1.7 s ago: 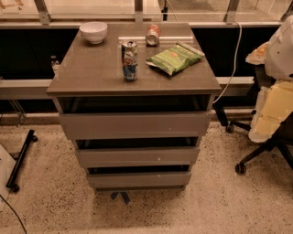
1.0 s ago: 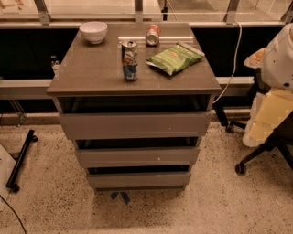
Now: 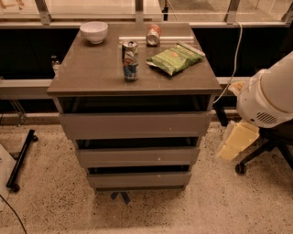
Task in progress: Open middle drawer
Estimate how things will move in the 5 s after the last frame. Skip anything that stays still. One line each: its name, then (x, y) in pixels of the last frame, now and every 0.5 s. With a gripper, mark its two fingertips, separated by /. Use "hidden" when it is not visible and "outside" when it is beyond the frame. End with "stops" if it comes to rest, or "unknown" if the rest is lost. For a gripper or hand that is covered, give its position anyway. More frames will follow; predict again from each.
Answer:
robot gripper: (229, 87)/(220, 159) (224, 91)/(216, 162) (217, 100)/(207, 167) (208, 111)/(195, 174) (198, 123)/(183, 181) (198, 127)/(181, 182) (191, 135)/(173, 185) (185, 140)/(167, 185) (180, 141)/(163, 184) (180, 142)/(164, 180) (179, 142)/(163, 177)

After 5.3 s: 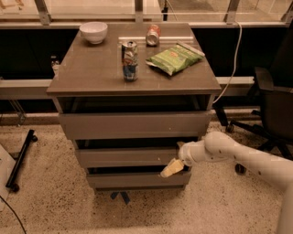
grey drawer: (137, 153) (137, 153) (137, 156) (137, 160) (138, 161) (137, 157) stops
robot gripper: (178, 143)/(162, 175) (172, 142)/(159, 168) (169, 147)/(160, 164) (170, 158)/(168, 166) (172, 166)/(169, 173) (176, 156)/(167, 182) (175, 146)/(163, 184) (173, 143)/(162, 180) (173, 144)/(161, 178) (173, 145)/(162, 172) (172, 147)/(166, 163)

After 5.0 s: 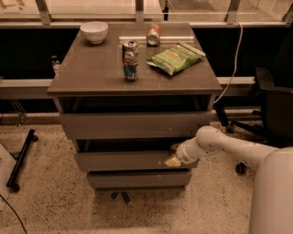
grey drawer: (137, 155) (137, 160) (137, 162) (137, 162) (137, 162) (137, 163) (137, 165) (137, 170) (137, 173) stops
robot gripper: (172, 147)/(166, 163) (171, 154)/(167, 166) (170, 154)/(163, 177) (172, 146)/(161, 180) (173, 149)/(163, 184) (177, 156)/(168, 189) (180, 165)/(172, 191) (178, 176)/(174, 189) (176, 181)/(173, 196) (181, 178)/(173, 210) (184, 181)/(174, 219)

